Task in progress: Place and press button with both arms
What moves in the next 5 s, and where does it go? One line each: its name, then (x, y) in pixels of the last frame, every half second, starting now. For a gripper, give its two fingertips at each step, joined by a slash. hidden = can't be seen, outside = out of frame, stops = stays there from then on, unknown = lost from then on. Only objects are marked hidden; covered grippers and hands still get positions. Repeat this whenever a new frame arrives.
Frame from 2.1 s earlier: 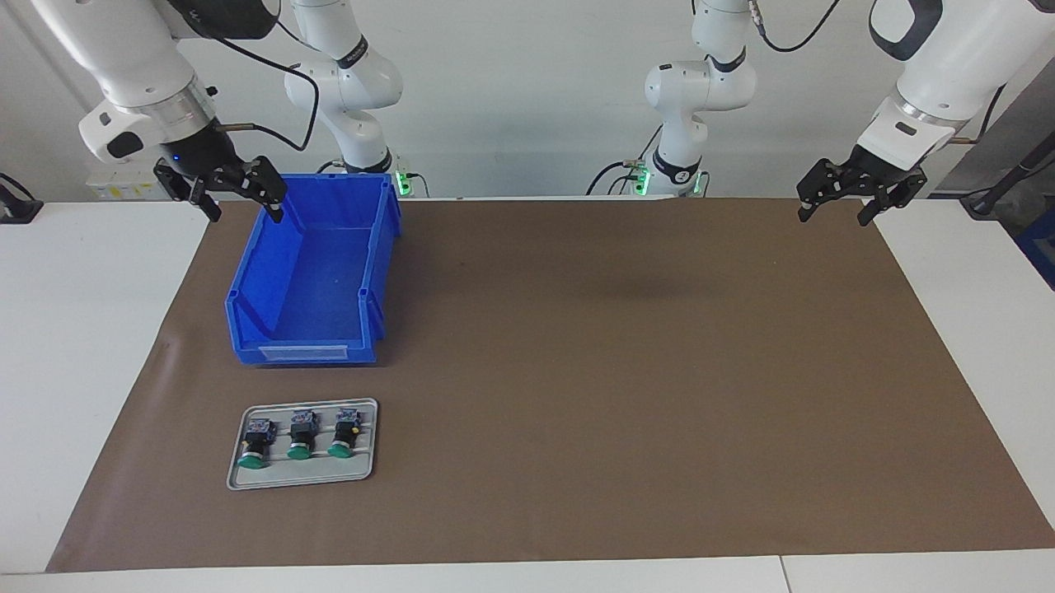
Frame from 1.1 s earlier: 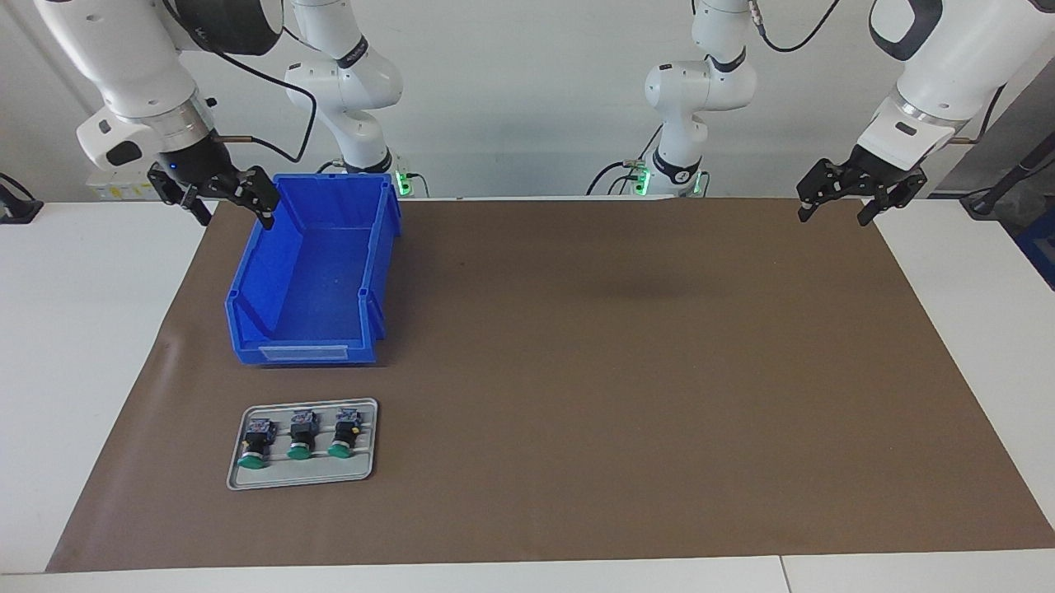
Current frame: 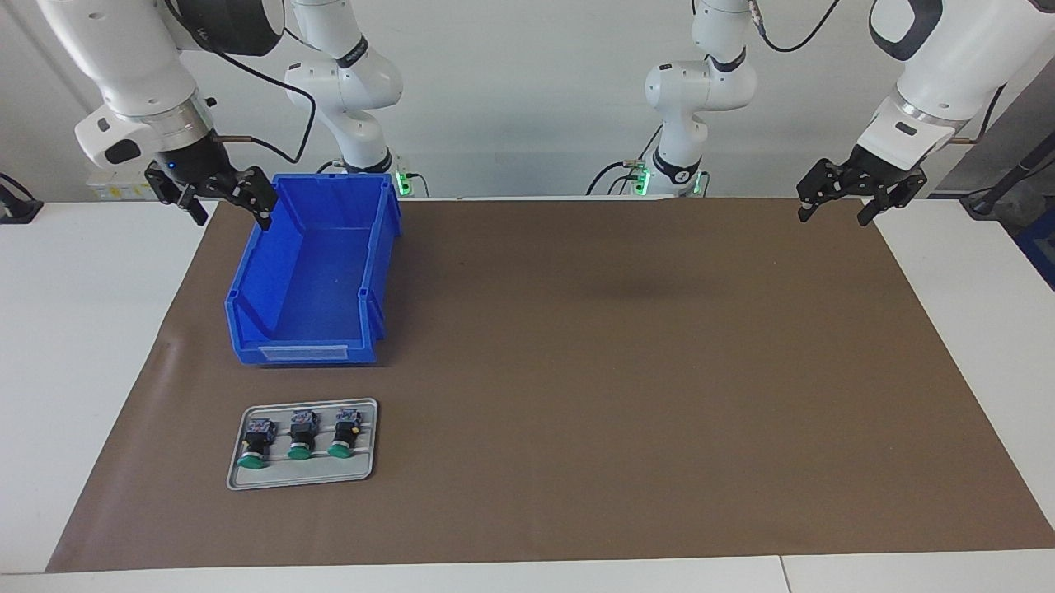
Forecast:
green-capped push button: (302, 435) (302, 435) (302, 435) (302, 435) (302, 435) (302, 435) (302, 435) (321, 429) (348, 421) (374, 412) (471, 369)
robot's right gripper: (205, 221)/(265, 225) (204, 238)/(264, 243) (224, 354)/(280, 358) (253, 412)/(305, 414) (274, 429)/(323, 431) (283, 432)/(318, 433) (285, 430)/(320, 430) (296, 426)/(317, 426) (289, 417)/(305, 427) (394, 397)/(401, 415) (508, 349)/(510, 367)

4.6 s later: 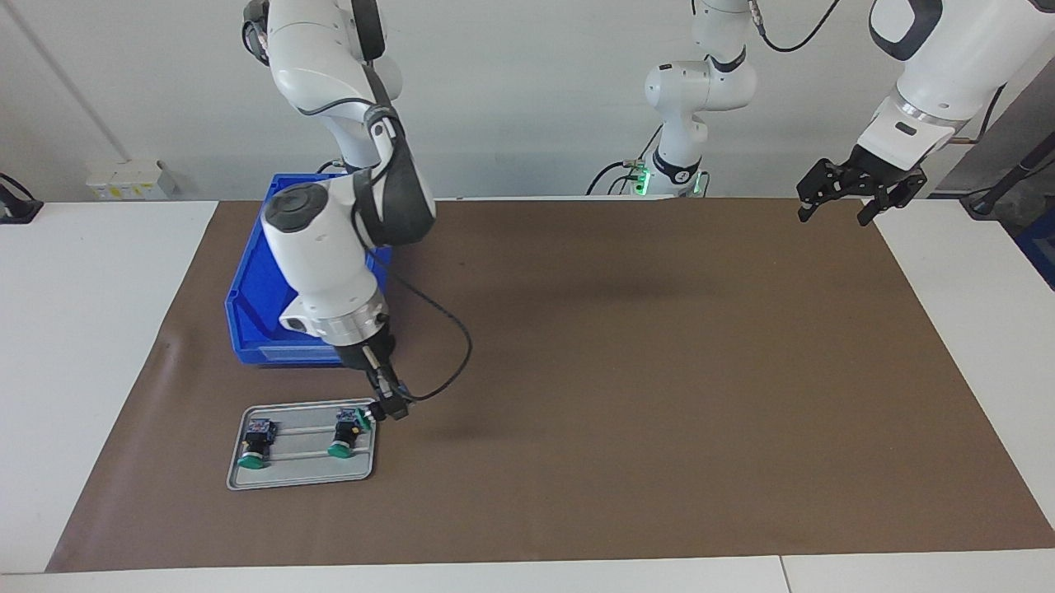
green-capped push button: (381, 410) (498, 356) (557, 331) (565, 332) (572, 333) stops
robot's left gripper: (807, 216)/(863, 219) (807, 216)/(863, 219) (807, 216)/(863, 219) (807, 216)/(863, 219) (807, 216)/(863, 219) (807, 216)/(863, 219) (803, 216)/(859, 219) (751, 223)/(809, 234) (708, 230)/(757, 259) (633, 259)/(663, 295) (587, 290)/(604, 327)
robot's right gripper: (427, 388)/(432, 406) (528, 339)/(529, 356) (582, 328)/(582, 343) (578, 327)/(578, 342) (581, 331)/(582, 345) (582, 316)/(591, 347) (512, 300)/(531, 333) (373, 308)/(403, 340) (254, 285)/(302, 305) (212, 216)/(270, 226) (212, 211)/(272, 216)

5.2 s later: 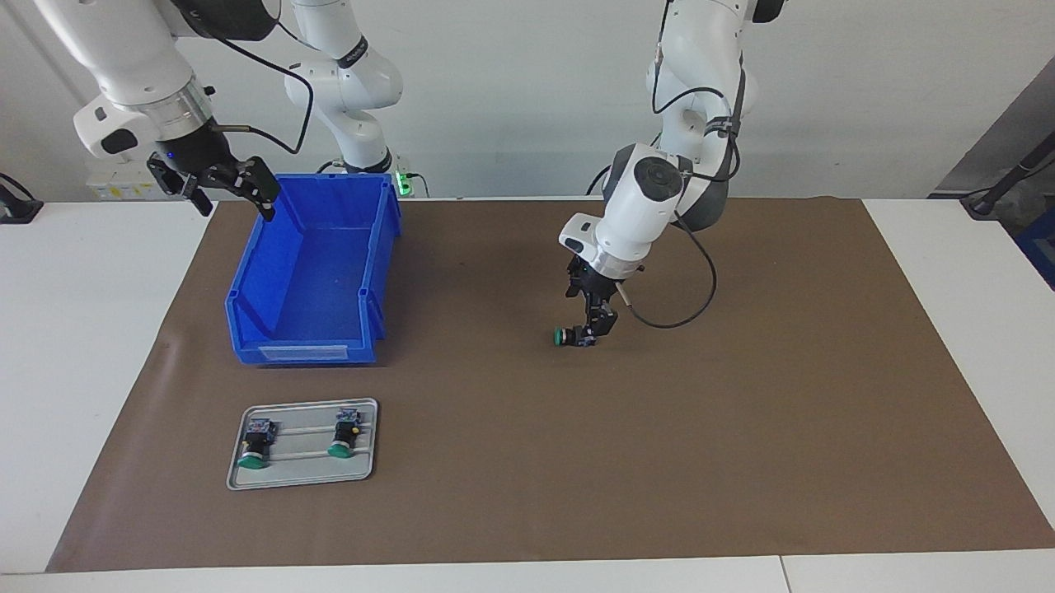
green-capped push button: (574, 336) (574, 336) (574, 336) (577, 340) (602, 343) (636, 348) (632, 348) (627, 348) (609, 343) (596, 340) (594, 339)
robot's left gripper: (572, 298)/(587, 334) (554, 316)/(566, 352) (553, 326)/(565, 360) (555, 341)/(561, 356) (581, 345)/(590, 361) (616, 346)/(626, 363) (630, 344)/(641, 362) (609, 342)/(620, 359) (589, 336)/(600, 354) (579, 334)/(591, 352) (579, 327)/(591, 344)

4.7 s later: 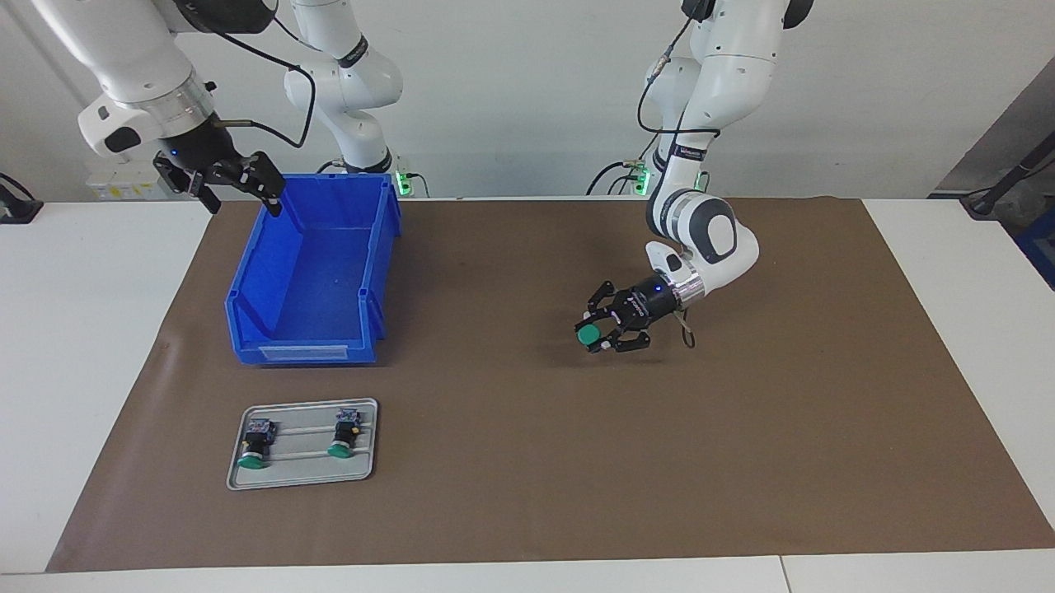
robot's left gripper: (578, 333)/(590, 350) (585, 326)/(597, 343) (584, 329)/(595, 345) (586, 330)/(597, 346) (590, 328)/(604, 348) (595, 326)/(615, 352) (606, 324)/(627, 351) (618, 324)/(643, 352) (602, 317)/(632, 344) (612, 313)/(643, 343) (623, 315)/(657, 342)

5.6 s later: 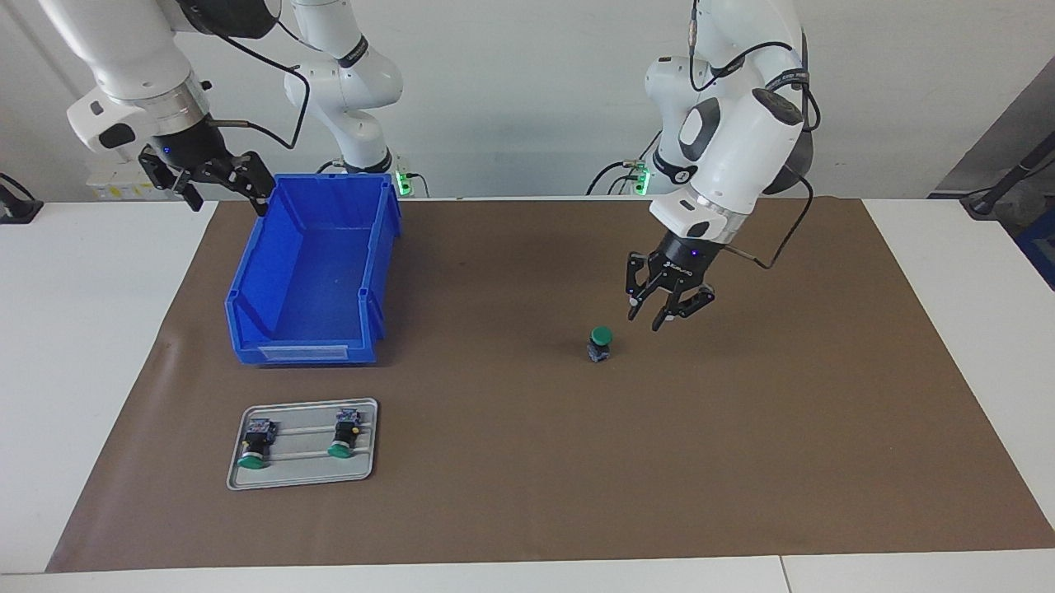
robot's left gripper: (632, 317)/(653, 327) (618, 316)/(619, 317) (605, 328)/(606, 328) (598, 335)/(599, 335) (599, 336)/(599, 336) (606, 333)/(606, 334) (662, 315)/(693, 325) (736, 288)/(787, 296) (784, 247)/(838, 252) (799, 214)/(857, 221) (812, 202)/(872, 206)
robot's right gripper: (200, 206)/(261, 211) (200, 206)/(261, 211) (210, 209)/(269, 212) (207, 213)/(267, 216) (203, 215)/(264, 217) (205, 215)/(266, 217) (205, 216)/(266, 217) (217, 223)/(279, 224) (357, 244)/(414, 241) (519, 298)/(571, 286) (580, 332)/(623, 315)

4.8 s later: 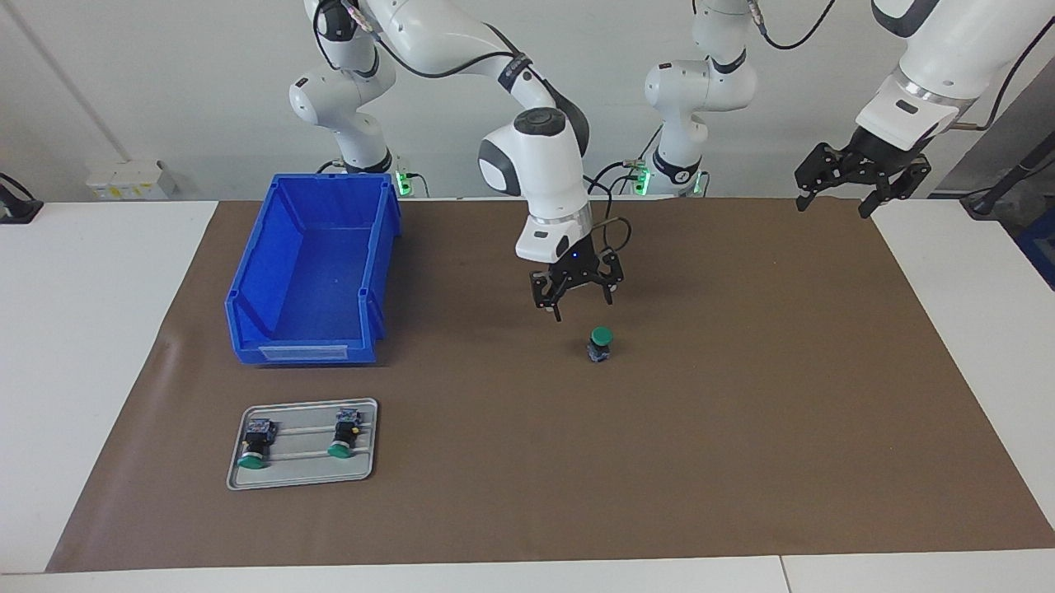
green-capped push button: (600, 344) (600, 344) (600, 344) (601, 343) (573, 338) (515, 328) (419, 317) (296, 301) (288, 295) (299, 306) (301, 310)
robot's right gripper: (558, 318)/(605, 303) (583, 345)/(624, 328) (582, 348)/(621, 331) (592, 349)/(612, 339) (592, 351)/(607, 344) (545, 346)/(564, 340) (396, 321)/(419, 318) (264, 300)/(285, 299) (282, 295)/(301, 293) (297, 312)/(314, 310) (295, 314)/(322, 312)

